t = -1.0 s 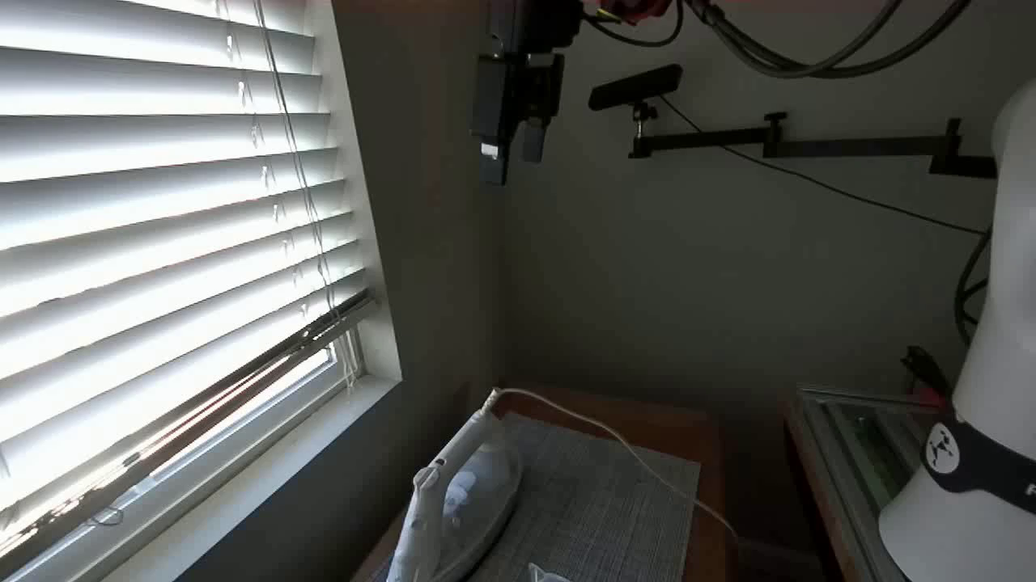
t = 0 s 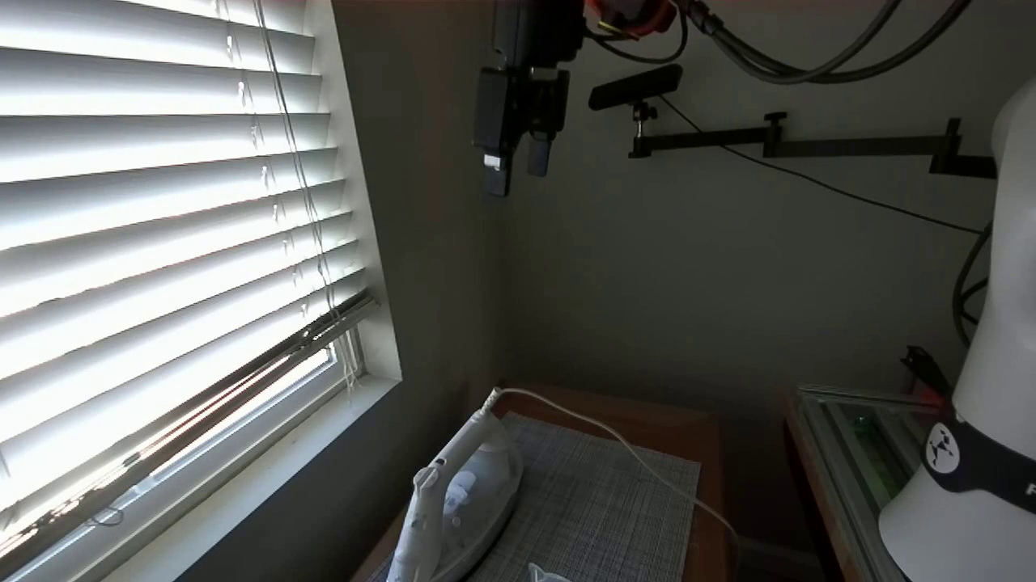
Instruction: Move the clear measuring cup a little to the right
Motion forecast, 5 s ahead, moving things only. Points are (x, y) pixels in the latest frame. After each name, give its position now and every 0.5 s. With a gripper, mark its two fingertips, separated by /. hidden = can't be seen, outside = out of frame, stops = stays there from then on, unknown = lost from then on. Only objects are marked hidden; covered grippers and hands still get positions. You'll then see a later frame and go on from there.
clear measuring cup: (559, 579) (559, 579) (559, 579) (559, 579) (559, 579) (559, 579) (559, 579) (559, 579) (565, 579) (575, 574) (601, 556)
gripper: (536, 175)/(500, 194) (557, 313)/(511, 325) (563, 425)/(512, 422) (586, 505)/(541, 509) (591, 524)/(545, 532) outside outside outside outside outside (561, 567)/(558, 570)

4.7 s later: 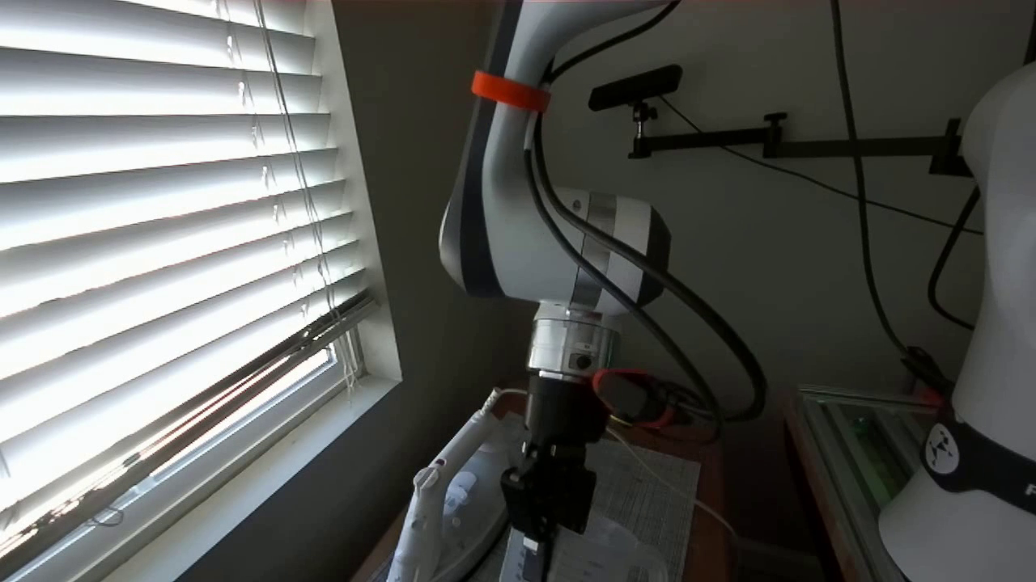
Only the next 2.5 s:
clear measuring cup: (583, 566) (618, 548) (618, 537) stops
gripper: (543, 578)/(539, 580) (587, 579)/outside (594, 545)/(587, 565) (554, 458)/(528, 516) (553, 385)/(508, 444) (570, 329)/(523, 376)

